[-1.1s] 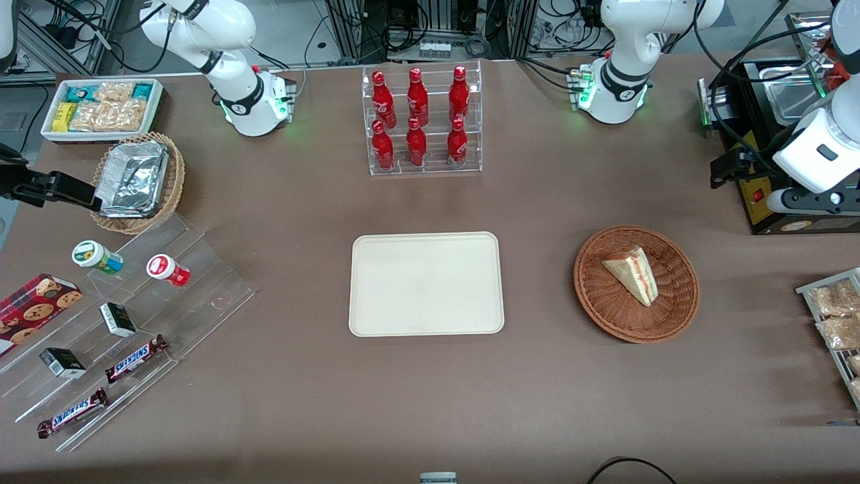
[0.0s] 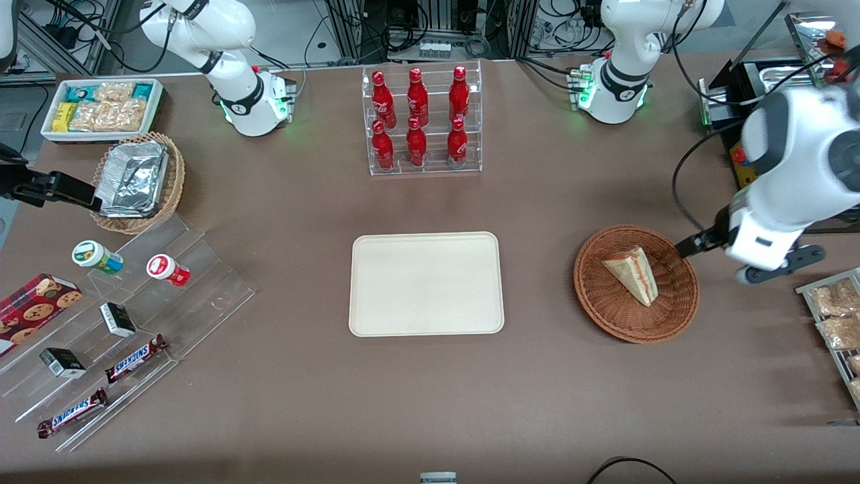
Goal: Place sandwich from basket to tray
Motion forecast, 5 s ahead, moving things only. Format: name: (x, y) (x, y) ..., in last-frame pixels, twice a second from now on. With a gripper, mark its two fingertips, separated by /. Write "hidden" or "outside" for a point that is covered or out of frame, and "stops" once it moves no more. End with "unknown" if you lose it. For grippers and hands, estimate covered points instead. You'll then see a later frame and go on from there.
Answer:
triangular sandwich: (633, 274) (633, 274) (633, 274) (633, 274) (632, 274) (619, 268) (565, 250) (490, 251) (447, 264) (431, 273) (428, 274)
gripper: (683, 253)/(724, 238) (650, 280)/(673, 253) (633, 273)/(656, 247) (625, 276)/(647, 251) (626, 273)/(639, 257) (624, 260)/(631, 254) (556, 229)/(563, 226) (484, 225)/(491, 224) (444, 249)/(450, 248) (427, 259)/(432, 258) (418, 265)/(428, 264)

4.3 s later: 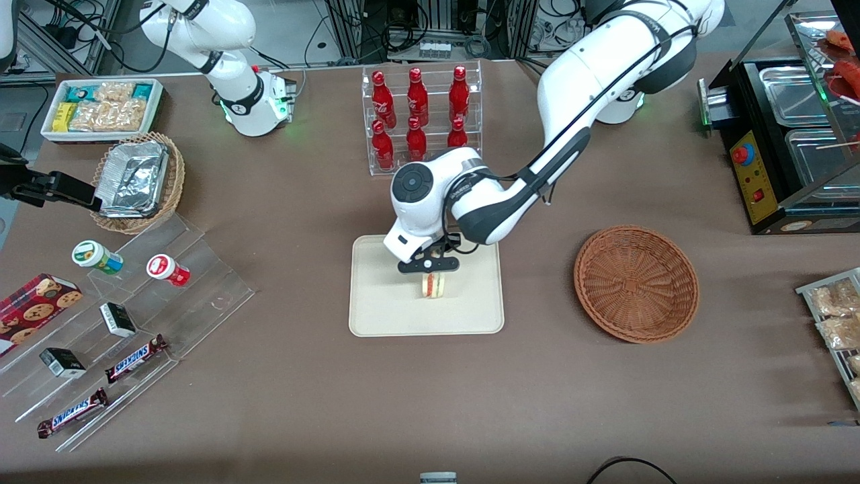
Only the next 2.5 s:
gripper: (431, 256)/(437, 255) (421, 264)/(426, 263) (412, 270)/(439, 265) (450, 267)/(490, 251) (532, 231)/(578, 216) (650, 200)/(704, 195)

